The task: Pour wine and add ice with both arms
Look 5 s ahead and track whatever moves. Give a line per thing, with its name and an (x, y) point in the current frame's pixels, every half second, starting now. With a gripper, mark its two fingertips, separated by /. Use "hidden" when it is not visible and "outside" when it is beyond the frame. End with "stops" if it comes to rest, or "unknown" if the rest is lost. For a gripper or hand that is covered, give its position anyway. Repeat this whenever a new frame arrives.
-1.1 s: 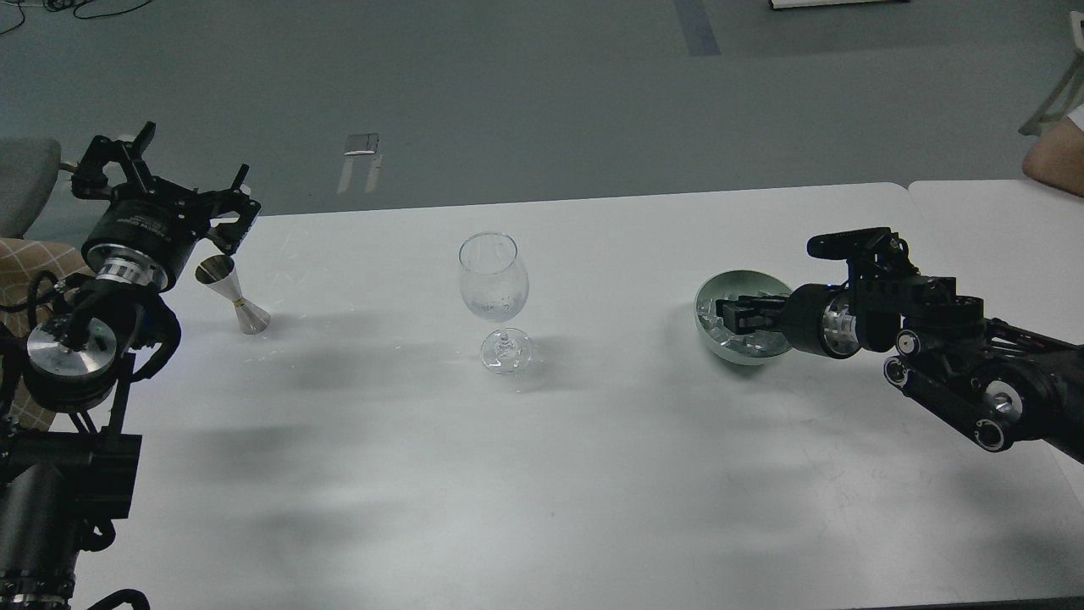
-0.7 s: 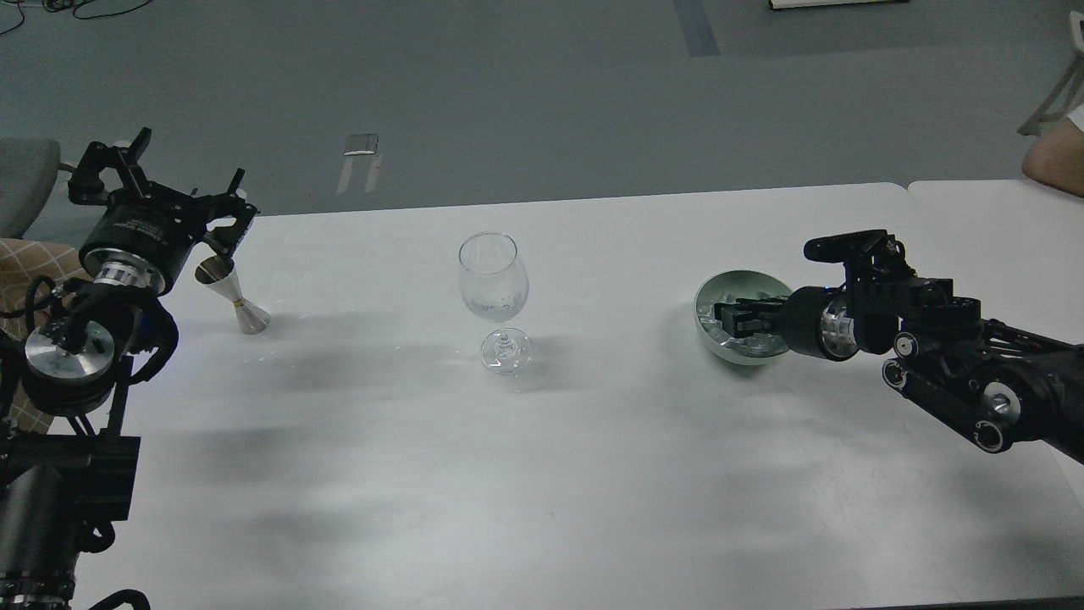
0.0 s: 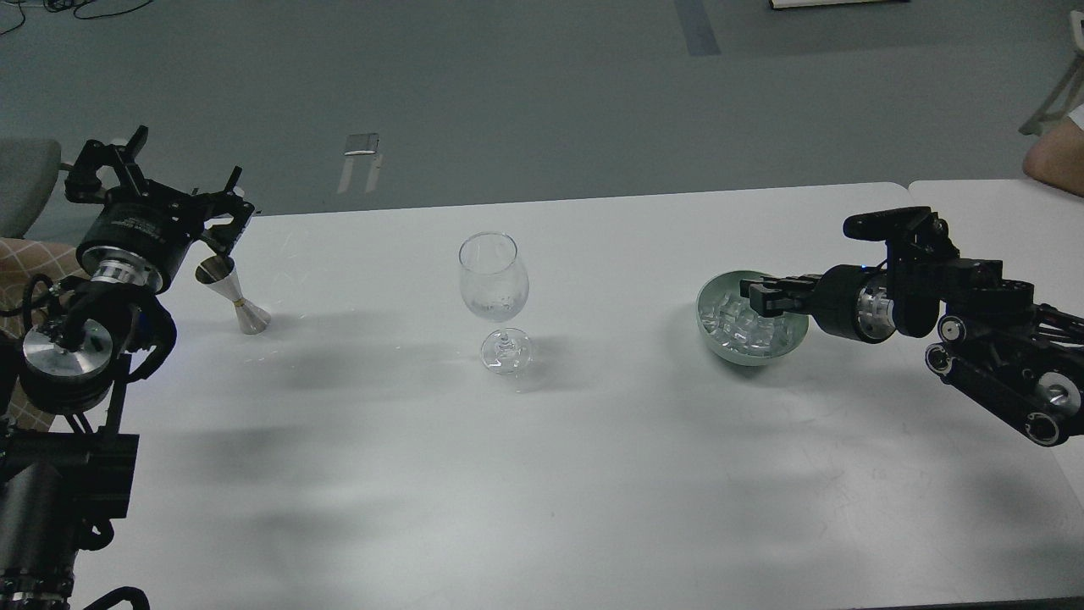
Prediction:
clear ice cube: (750, 290) (739, 222) (623, 172) (504, 202) (475, 220) (478, 237) (479, 258) (496, 302) stops
robot's left gripper: (141, 133)/(230, 171) (122, 126)/(213, 165) (96, 118)/(190, 160) (53, 113)/(154, 153) (48, 112)/(149, 153) (49, 118)/(149, 157) (47, 118)/(147, 158) (45, 116)/(146, 156) (64, 119)/(161, 161) (101, 95)/(195, 144) (79, 82)/(177, 132)
robot's right gripper: (744, 297)/(760, 294) (744, 221)/(757, 219) (622, 174)/(633, 172) (502, 205)/(515, 201) (468, 220)/(482, 215) (473, 240)/(488, 234) (459, 246)/(487, 235) (447, 237)/(504, 215) outside outside outside

